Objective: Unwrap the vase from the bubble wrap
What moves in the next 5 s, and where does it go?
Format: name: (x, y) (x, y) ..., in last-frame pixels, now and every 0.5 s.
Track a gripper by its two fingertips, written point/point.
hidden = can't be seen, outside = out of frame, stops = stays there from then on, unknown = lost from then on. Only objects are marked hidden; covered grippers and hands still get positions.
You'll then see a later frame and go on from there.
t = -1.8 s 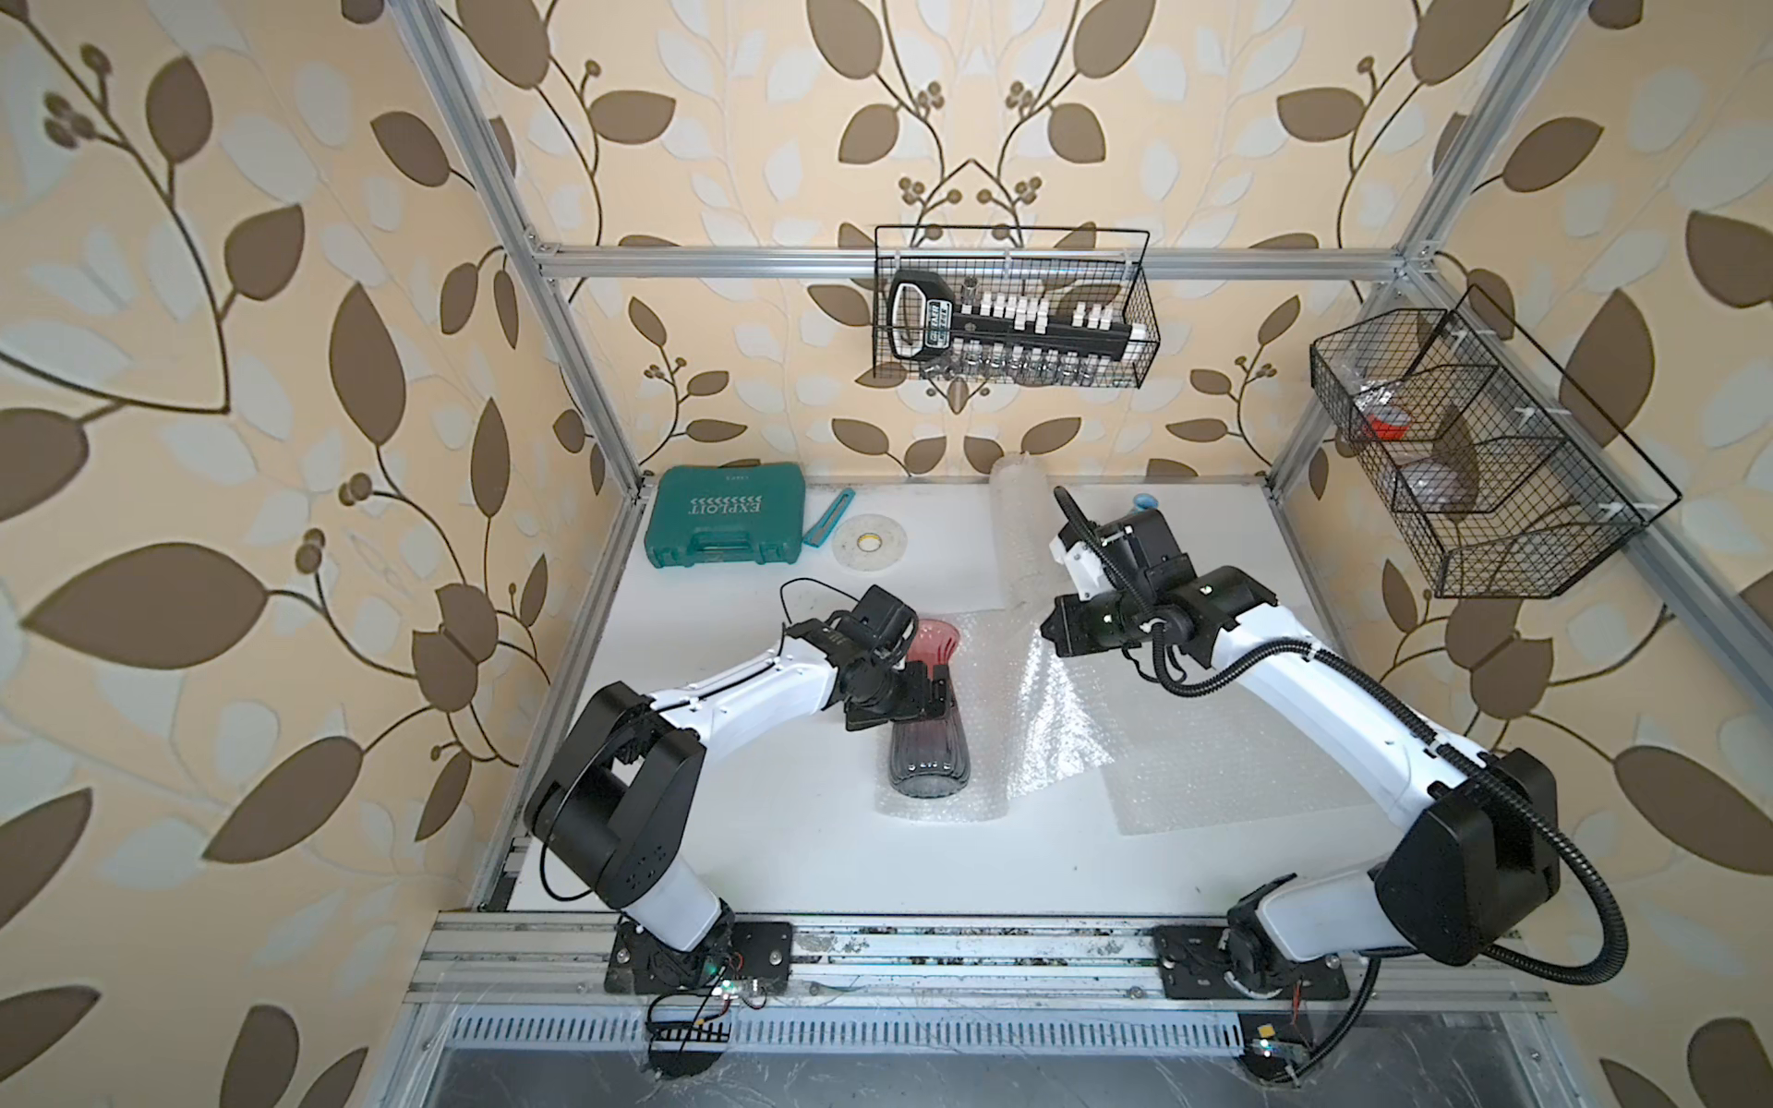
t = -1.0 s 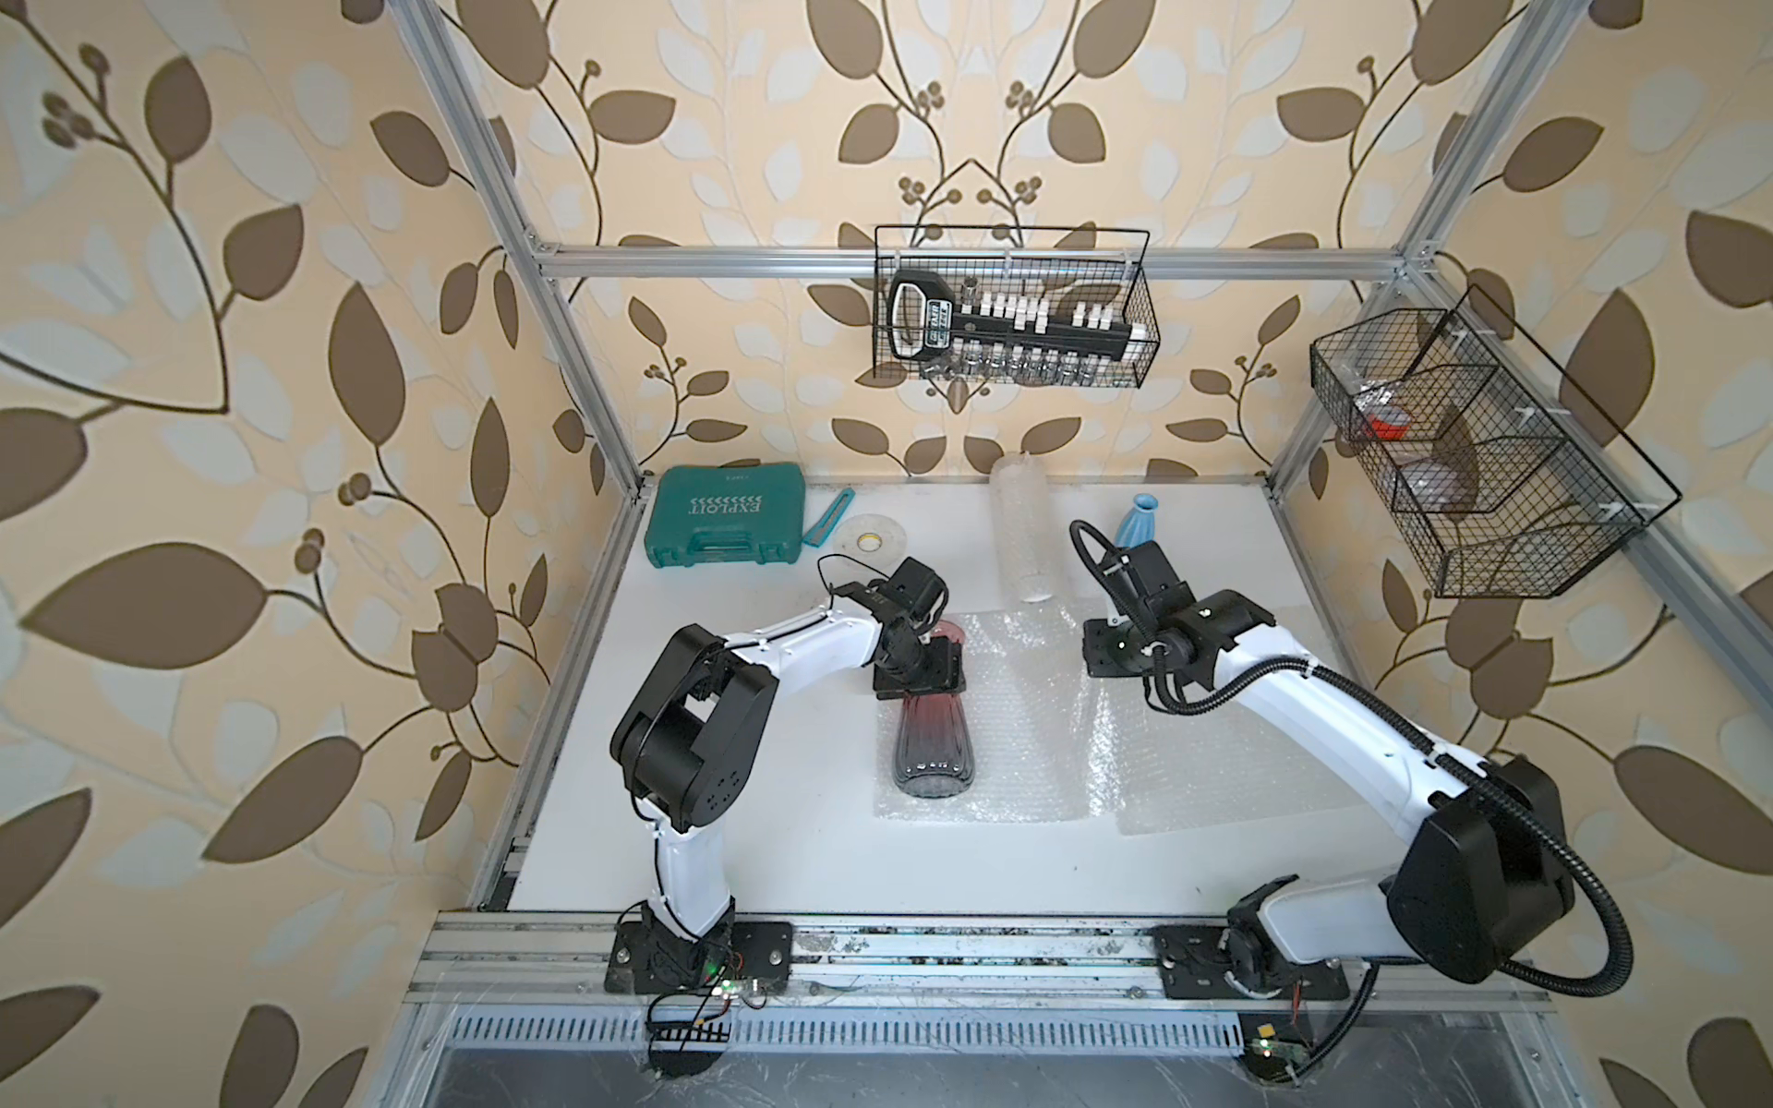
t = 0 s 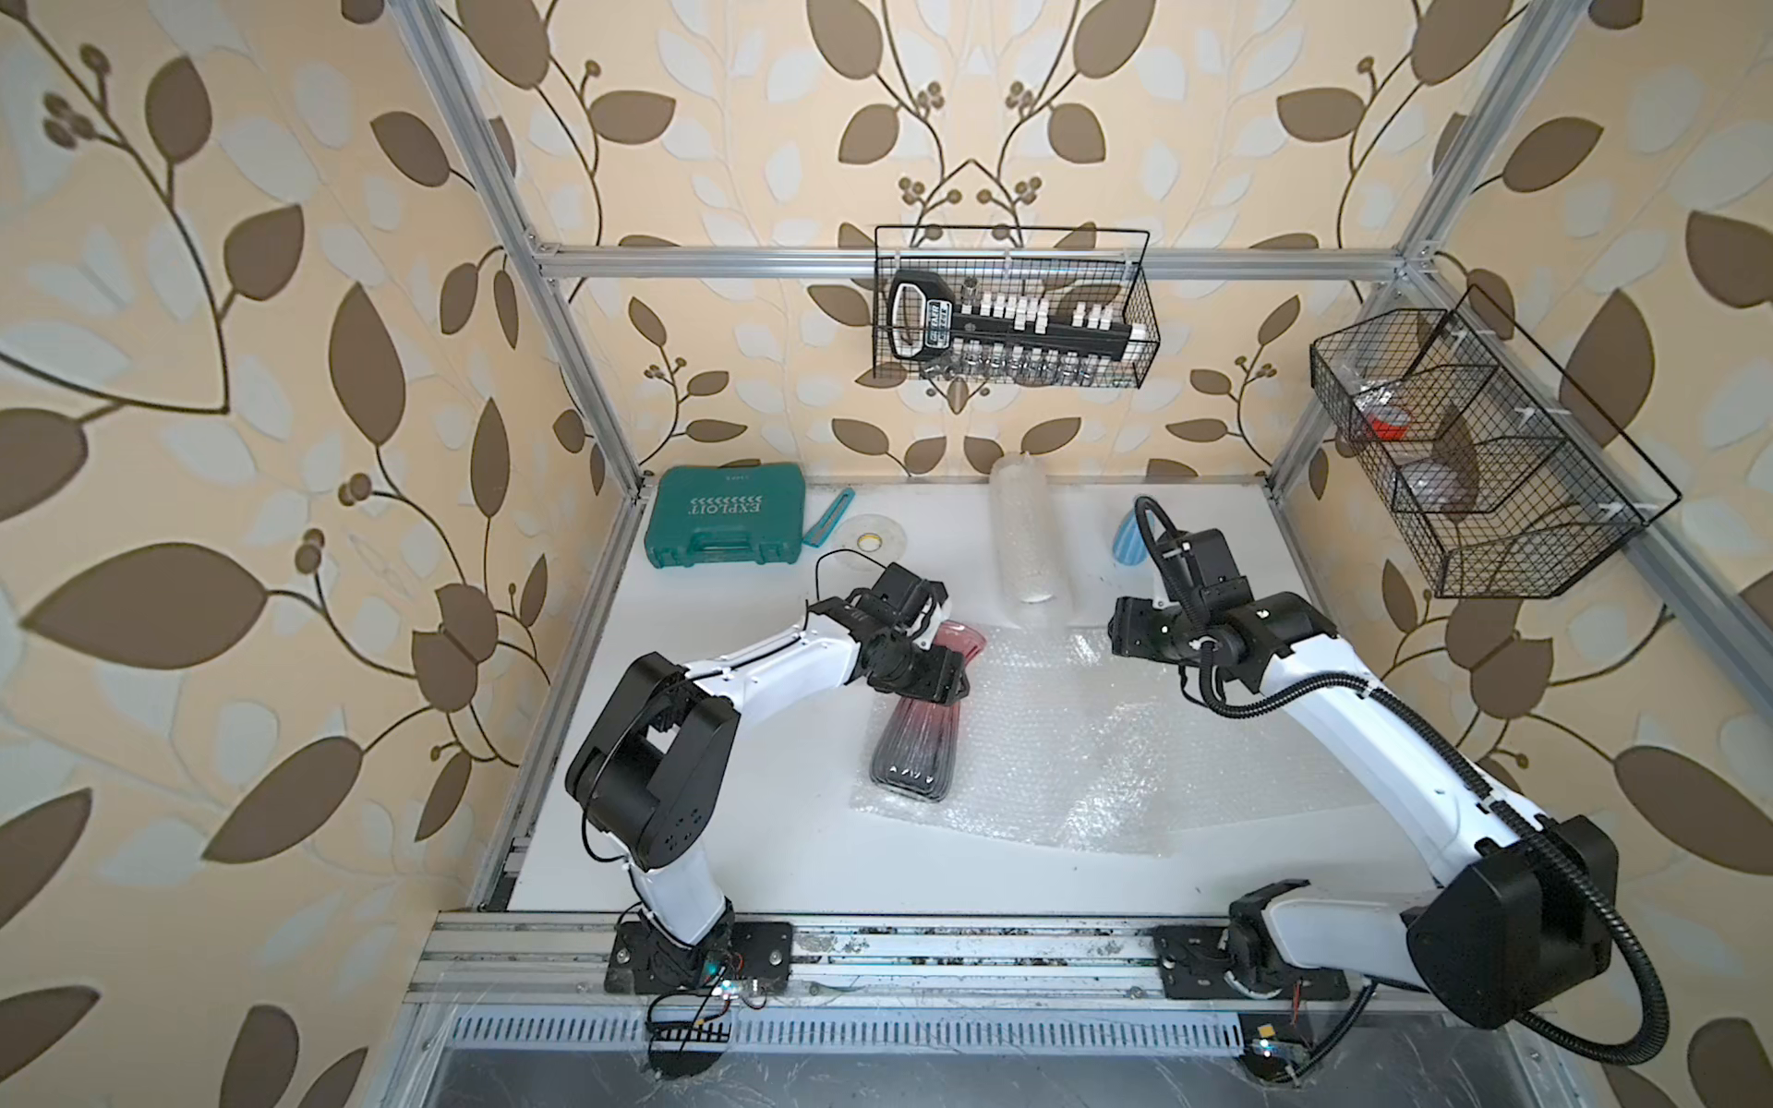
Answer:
red and grey glass vase: (922, 717) (928, 715) (934, 713) (939, 709) (947, 706) (953, 698) (967, 668) (1053, 609) (1141, 565) (1128, 533) (1114, 518)
robot's left gripper: (921, 682)/(965, 690) (920, 673)/(961, 687) (932, 673)/(969, 692) (947, 656)/(977, 685) (967, 650)/(989, 688) (964, 645)/(988, 697) (902, 602)/(948, 660) (865, 593)/(928, 613) (865, 609)/(928, 622) (865, 615)/(928, 627) (863, 626)/(926, 637)
robot's right gripper: (1110, 628)/(1158, 636) (1090, 625)/(1137, 633) (997, 611)/(1026, 627) (981, 612)/(1004, 625) (979, 632)/(996, 637) (986, 641)/(990, 642) (996, 630)/(1000, 631) (1100, 581)/(1104, 583) (1187, 543)/(1191, 545) (1170, 516)/(1174, 519) (1139, 486)/(1143, 489)

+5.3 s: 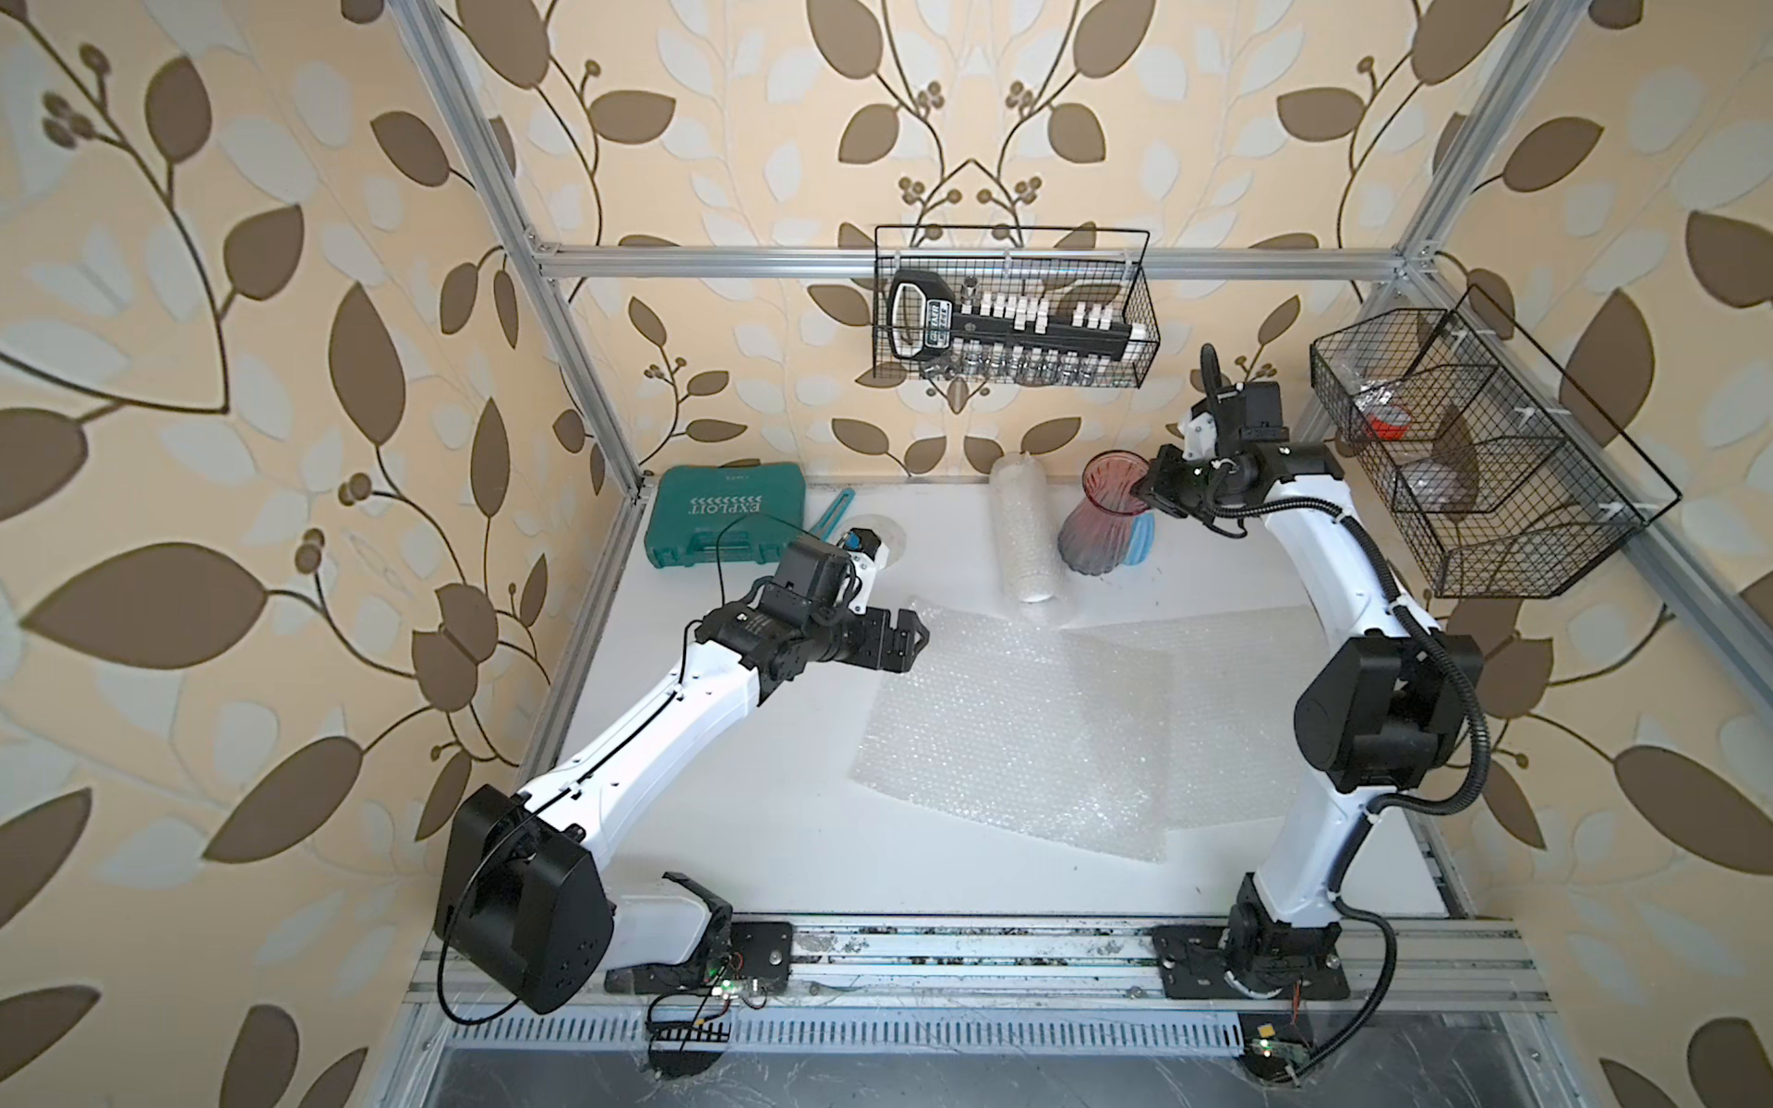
bubble wrap sheet: (1017, 731) (1017, 731) (1017, 731) (1017, 731) (1017, 731) (1017, 731) (1015, 731) (1021, 730) (1082, 724) (1136, 722) (1177, 725)
robot's left gripper: (863, 626)/(926, 638) (863, 629)/(925, 641) (861, 631)/(924, 643) (862, 630)/(926, 633) (858, 633)/(916, 620) (842, 643)/(898, 630) (836, 645)/(894, 634) (836, 649)/(893, 637) (835, 650)/(893, 638) (836, 650)/(893, 638) (857, 613)/(912, 591)
robot's right gripper: (1133, 487)/(1138, 490) (1118, 486)/(1122, 489) (1109, 461)/(1124, 471) (1110, 452)/(1138, 469) (1158, 551)/(1193, 565) (1161, 696)/(1185, 707) (1155, 701)/(1171, 709) (1152, 705)/(1153, 706) (1190, 669)/(1191, 669) (1307, 643)/(1308, 644) (1279, 612)/(1327, 630)

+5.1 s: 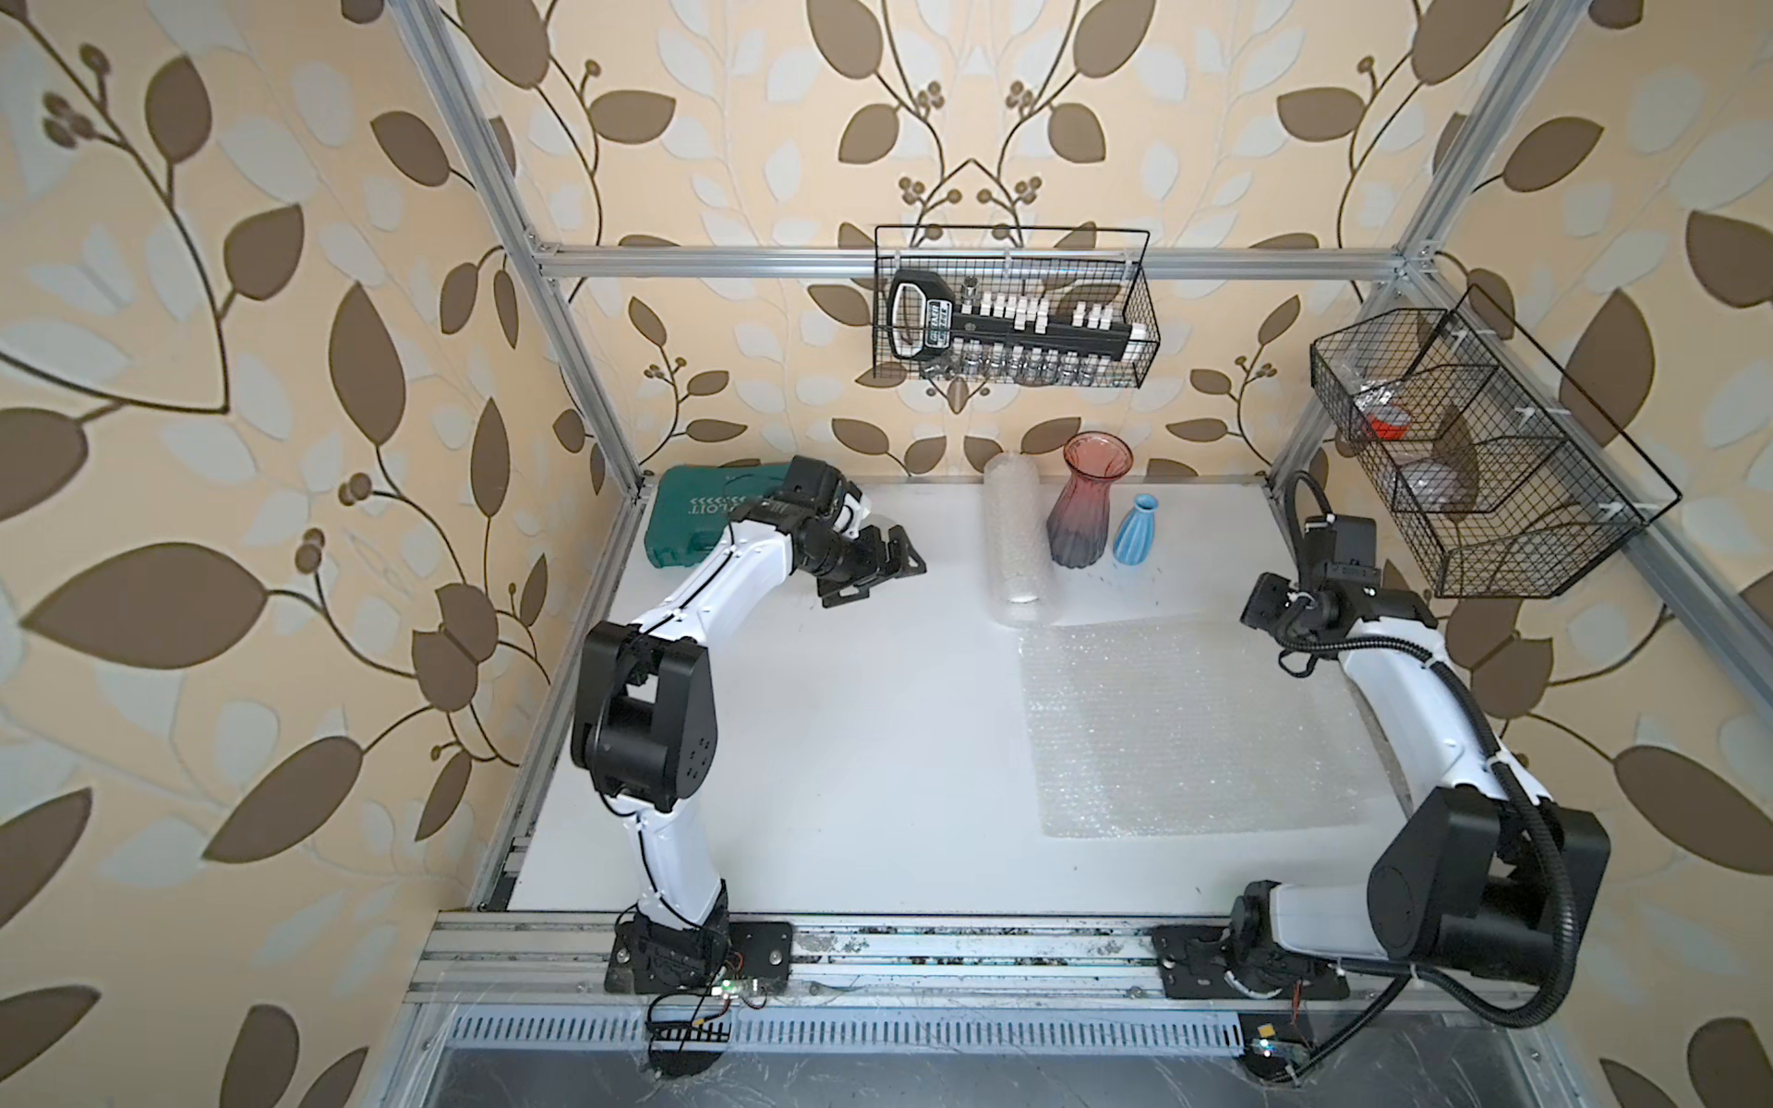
cylindrical bubble-wrapped bundle: (1017, 532) (1017, 532) (1020, 533) (1025, 535) (1017, 535) (1008, 535) (1000, 535) (998, 535) (991, 537) (985, 537) (974, 556)
robot's left gripper: (872, 594)/(925, 570) (944, 546)/(993, 523) (973, 542)/(1019, 516) (998, 566)/(1044, 542) (1004, 564)/(1041, 544) (981, 562)/(1015, 546) (961, 571)/(994, 555) (960, 573)/(992, 557) (942, 587)/(977, 569) (894, 578)/(935, 559) (851, 590)/(896, 577)
robot's right gripper: (1254, 607)/(1299, 626) (1177, 632)/(1214, 652) (1167, 632)/(1204, 652) (1154, 640)/(1190, 659) (1143, 646)/(1179, 664) (1120, 647)/(1154, 663) (1021, 584)/(1062, 592) (993, 547)/(1039, 552) (989, 555)/(1033, 561) (975, 554)/(1019, 561) (966, 561)/(999, 573)

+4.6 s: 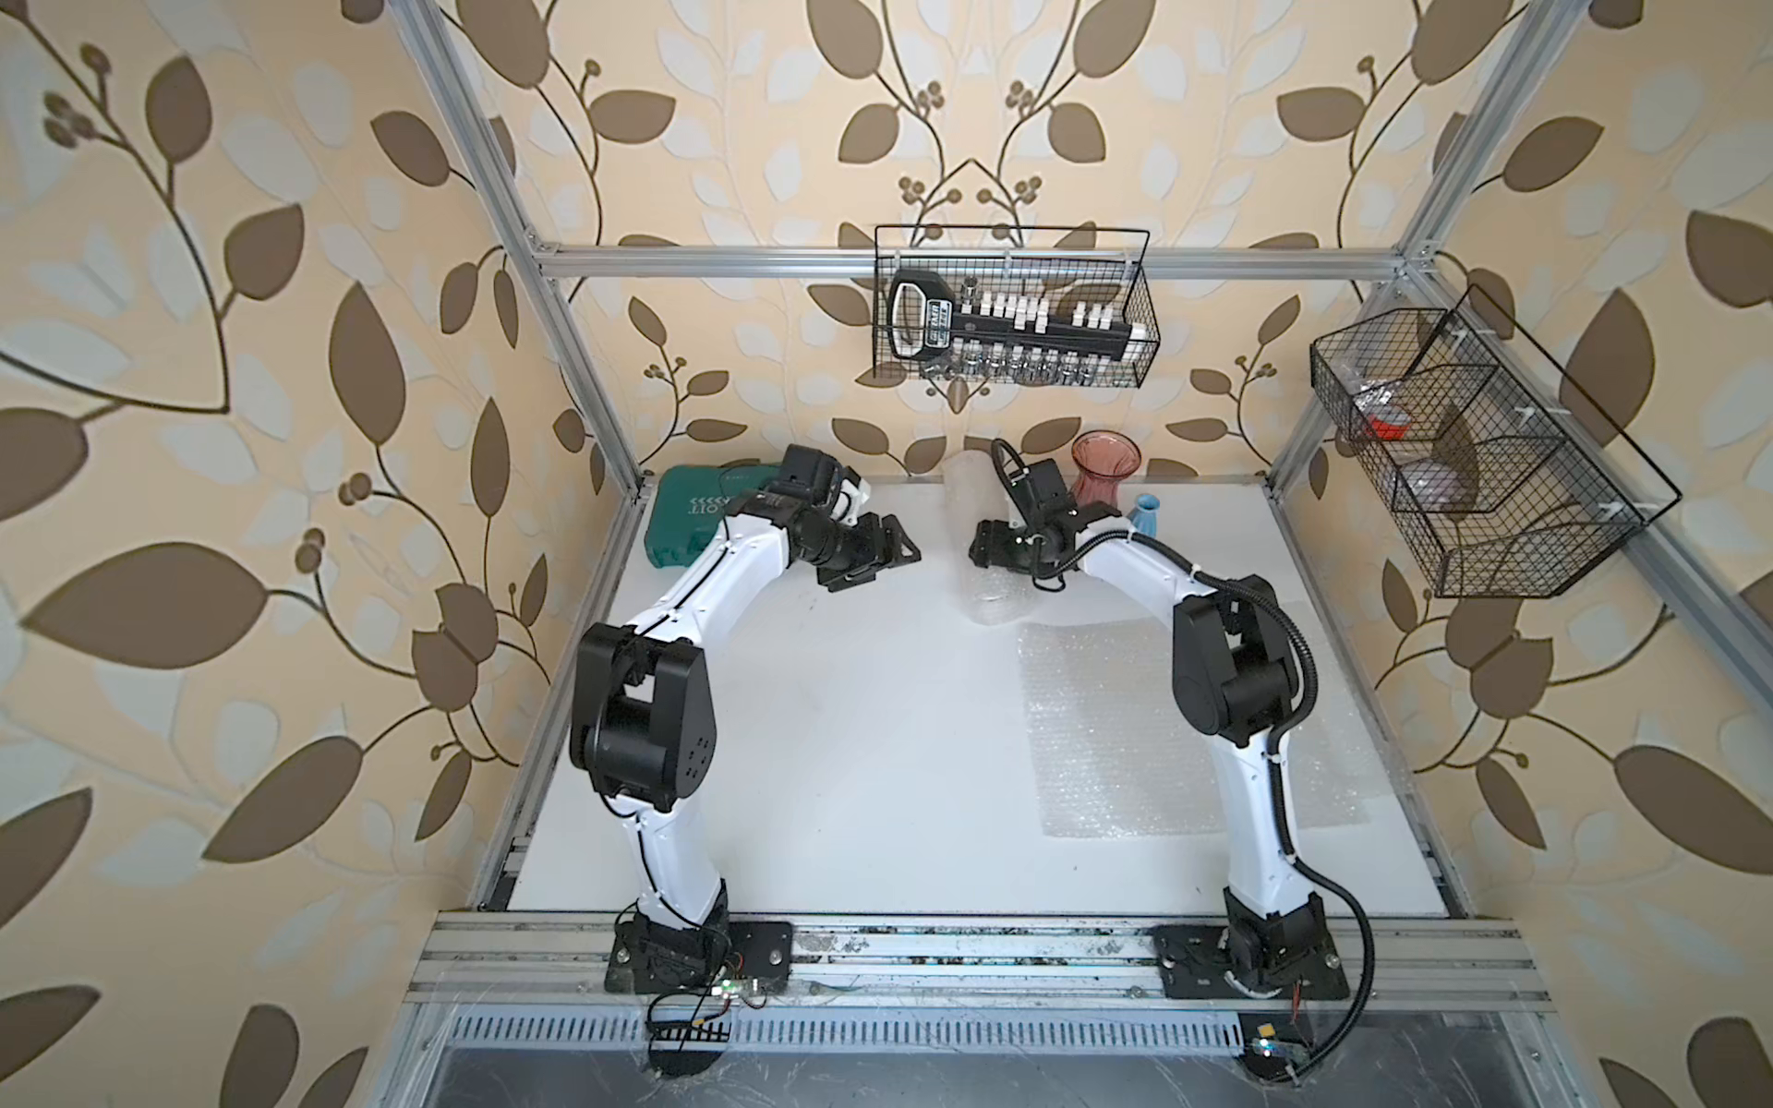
cylindrical bubble-wrapped bundle: (983, 537) (972, 561) (964, 604) (956, 658) (947, 677) (947, 676) (961, 678) (968, 679) (947, 681) (922, 695) (947, 692)
robot's left gripper: (876, 575)/(919, 557) (851, 596)/(897, 582) (857, 618)/(900, 601) (855, 637)/(898, 617) (853, 657)/(896, 634) (847, 677)/(890, 650) (860, 688)/(903, 661) (923, 671)/(957, 645) (918, 678)/(945, 655) (893, 686)/(922, 666) (940, 679)/(965, 666)
robot's right gripper: (971, 553)/(1013, 560) (963, 569)/(997, 582) (954, 619)/(984, 634) (949, 705)/(982, 717) (968, 669)/(1011, 682) (940, 657)/(982, 666) (990, 662)/(1032, 672) (992, 664)/(1029, 672) (947, 664)/(973, 670) (928, 677)/(960, 684) (984, 684)/(1026, 687)

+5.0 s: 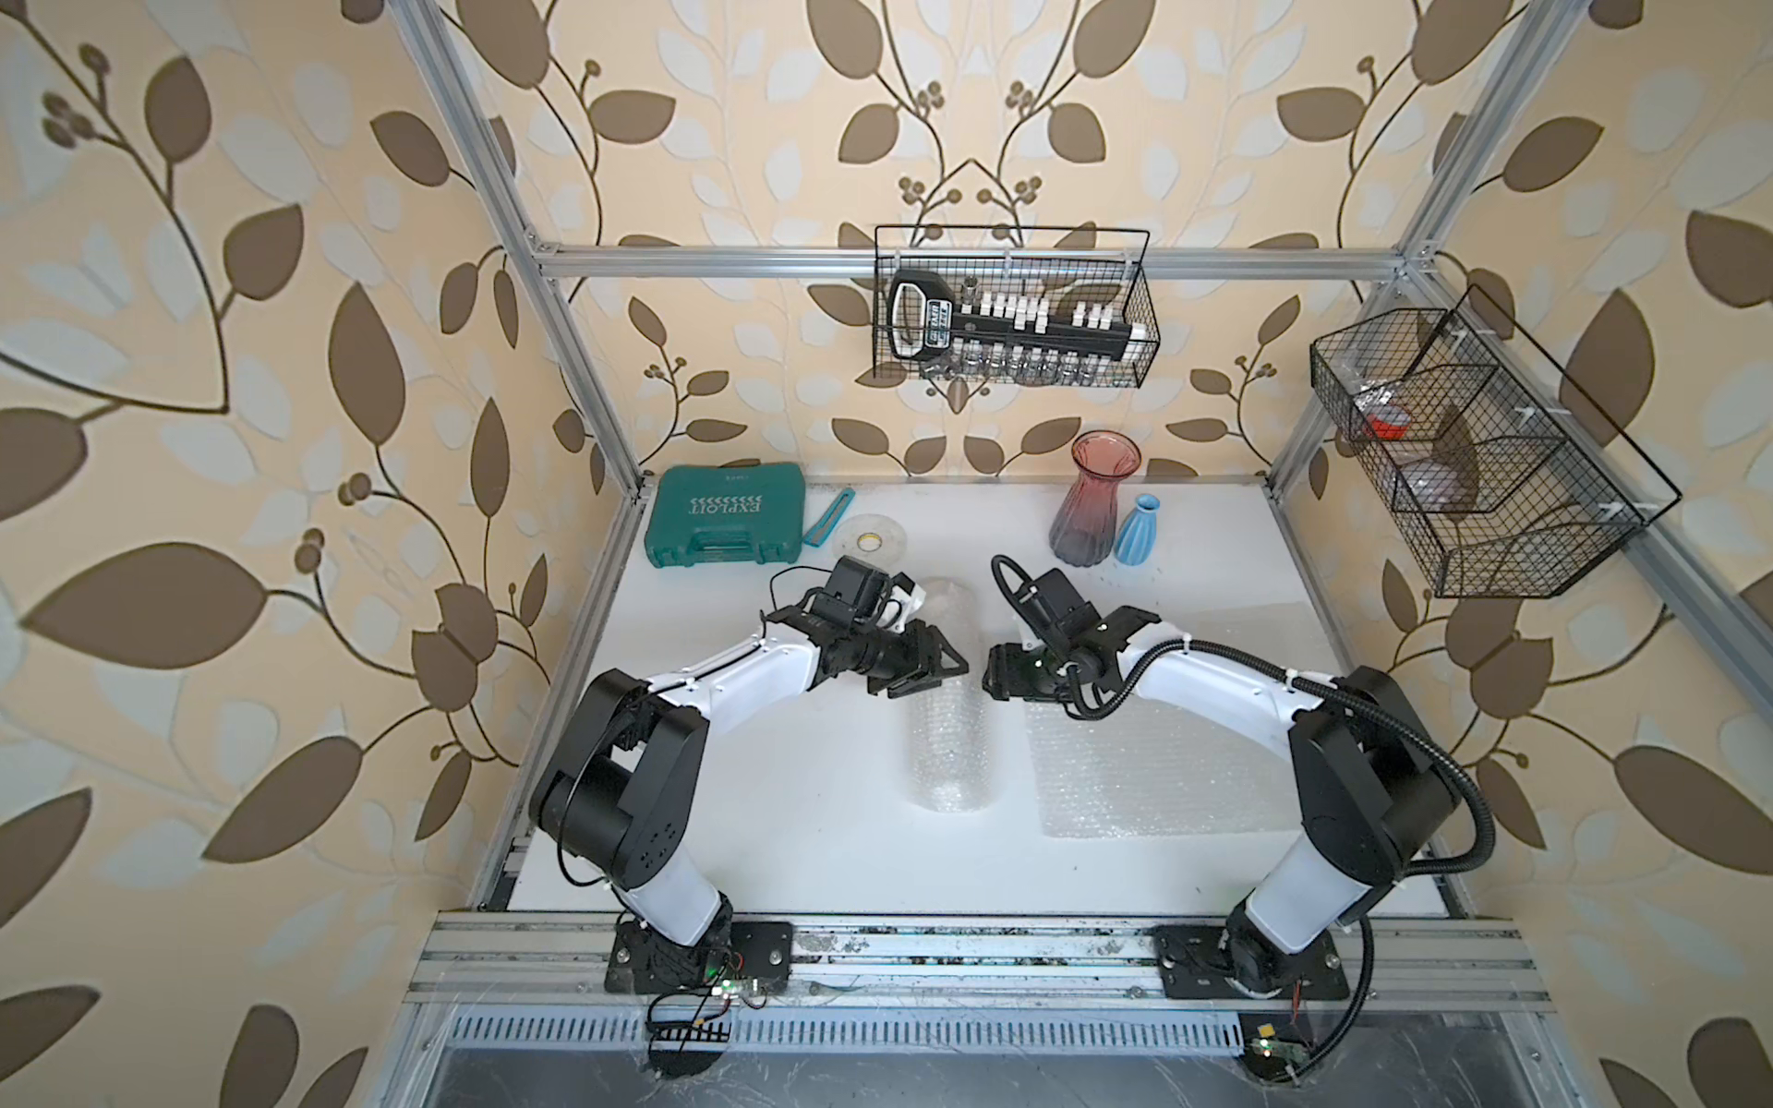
cylindrical bubble-wrapped bundle: (947, 692) (947, 692) (949, 692) (958, 692) (966, 692) stops
robot's left gripper: (940, 679)/(965, 666) (944, 681)/(961, 672) (934, 684)/(961, 673) (904, 686)/(949, 664) (933, 695)/(969, 673) (948, 692)/(981, 674) (948, 694)/(982, 677) (949, 694)/(985, 676) (954, 702)/(1001, 682) (956, 714)/(1000, 697) (956, 713)/(996, 697)
robot's right gripper: (984, 684)/(1026, 687) (961, 678)/(996, 682) (966, 690)/(998, 694) (995, 694)/(1031, 696) (1004, 692)/(1041, 694) (998, 689)/(1029, 693) (1005, 708)/(1033, 710) (1010, 713)/(1036, 713) stops

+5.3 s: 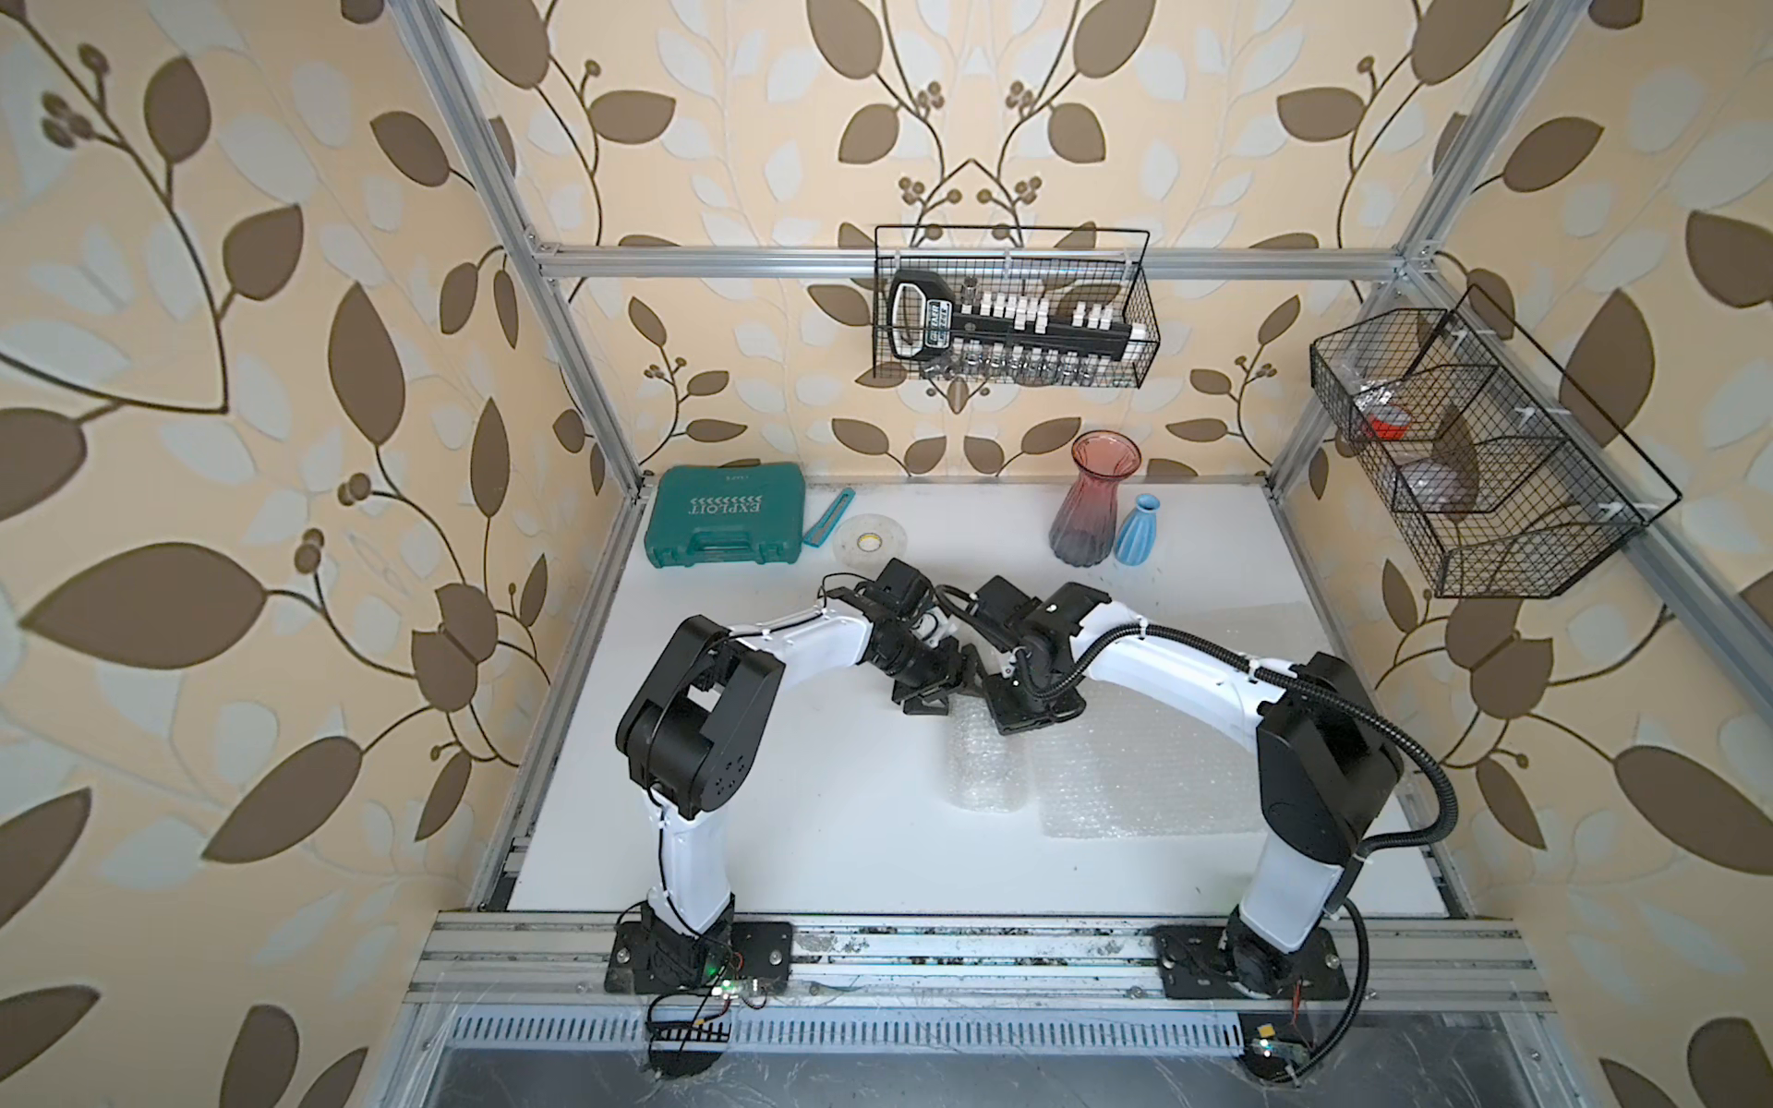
robot's right gripper: (1013, 728)/(1016, 727) (1012, 729)/(1013, 729) (1013, 733)/(1014, 732) (1018, 739)/(1020, 738) (1025, 743)/(1026, 742) (1049, 747)/(1051, 747) (1057, 725)/(1080, 718) (1005, 694)/(1035, 685) (1006, 680)/(1034, 671) (1026, 682)/(1053, 673) (1008, 681)/(1034, 674)

